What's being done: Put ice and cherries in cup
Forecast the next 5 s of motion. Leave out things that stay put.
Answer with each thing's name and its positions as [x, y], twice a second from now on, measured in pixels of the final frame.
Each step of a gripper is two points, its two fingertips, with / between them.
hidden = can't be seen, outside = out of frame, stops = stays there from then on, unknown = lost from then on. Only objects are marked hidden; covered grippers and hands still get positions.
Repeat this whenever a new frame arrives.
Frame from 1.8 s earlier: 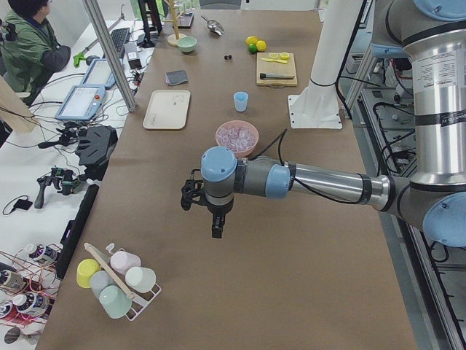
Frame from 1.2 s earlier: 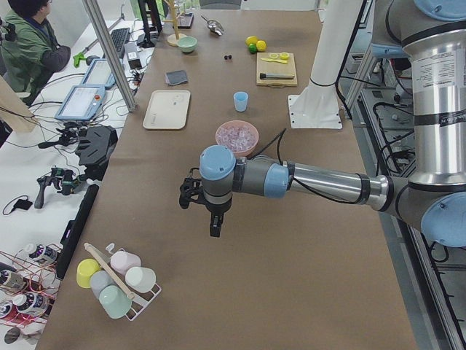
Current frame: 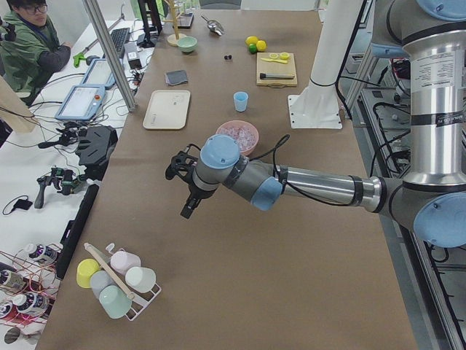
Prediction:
clear ice cube: [245, 146] hidden hidden [245, 146] [245, 146] [246, 146] [247, 147] [245, 139] [241, 126] [237, 112] hidden
robot's left gripper: [186, 211]/[200, 190] [185, 185]/[199, 165] [207, 151]/[218, 134] [226, 139]/[235, 124] [240, 142]/[250, 130] [245, 149]/[252, 140] [249, 149]/[254, 143] [252, 147]/[254, 143] [245, 133]/[247, 129] [235, 107]/[237, 103] [239, 96]/[240, 92]
robot's right gripper: outside outside [228, 5]/[229, 1] [225, 13]/[227, 7] stops

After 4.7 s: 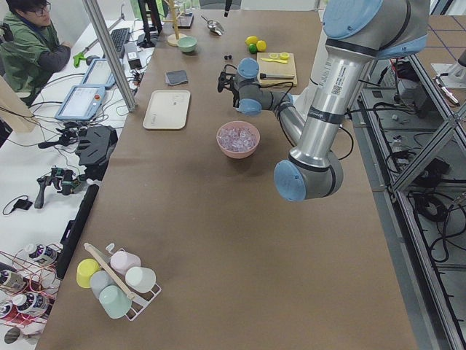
robot's left gripper: [235, 102]/[236, 98] [242, 95]/[242, 91] [243, 95]/[243, 90] [243, 100]/[243, 87] [241, 104]/[246, 89] [234, 121]/[241, 107] [232, 141]/[241, 128] [237, 147]/[246, 135] [237, 151]/[246, 140] [238, 151]/[246, 140] [240, 147]/[244, 141]

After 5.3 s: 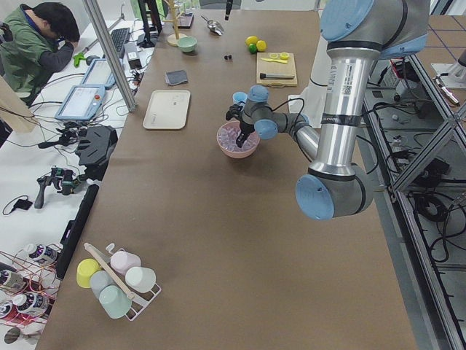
clear ice cube: [239, 147] [238, 130] [236, 113] hidden hidden hidden hidden hidden hidden hidden hidden
robot's left gripper: [240, 146]/[244, 141] [239, 137]/[243, 131] [234, 114]/[236, 106] [236, 99]/[237, 92] [240, 95]/[240, 88] [242, 95]/[242, 84] [240, 96]/[242, 81] [228, 107]/[231, 92] [208, 136]/[215, 121] [193, 162]/[203, 146] [191, 165]/[202, 149]
robot's right gripper: [226, 19]/[227, 13] [226, 19]/[227, 13] [226, 19]/[227, 13] [226, 19]/[226, 13] [226, 20]/[227, 14] [226, 20]/[226, 14] [224, 23]/[225, 17] [225, 30]/[225, 23] [227, 38]/[227, 30] [226, 47]/[225, 42] [227, 54]/[227, 50]

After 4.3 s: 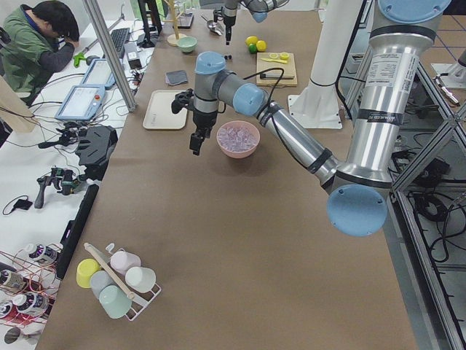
pair of dark cherries: [228, 57] [228, 57] [228, 57] [228, 59] [229, 68] [230, 76] hidden hidden hidden hidden hidden
robot's left gripper: [197, 154]/[207, 138] [191, 165]/[202, 149] [191, 165]/[201, 148] [191, 165]/[201, 148] [191, 165]/[201, 149] [191, 166]/[201, 149] [191, 165]/[201, 148] [191, 164]/[201, 148] [191, 164]/[201, 148] [196, 180]/[204, 162] [199, 222]/[208, 199]
robot's right gripper: [227, 44]/[227, 37] [226, 52]/[226, 48] [228, 55]/[228, 52] [228, 54]/[228, 53] [225, 55]/[225, 55] [227, 69]/[227, 69] [239, 82]/[239, 82] [244, 87]/[244, 87] [242, 88]/[243, 84] [234, 82]/[236, 72] [221, 61]/[223, 52]

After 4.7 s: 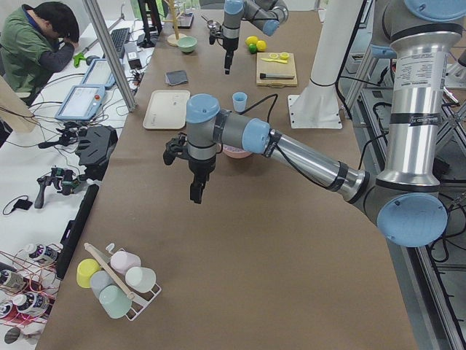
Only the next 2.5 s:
robot's left gripper: [198, 200]/[206, 179] [202, 237]/[210, 211] [207, 249]/[216, 223] stops
robot's right gripper: [228, 75]/[230, 66] [218, 51]/[219, 43] [218, 27]/[216, 19] [229, 9]/[226, 1] [234, 5]/outside [234, 1]/outside

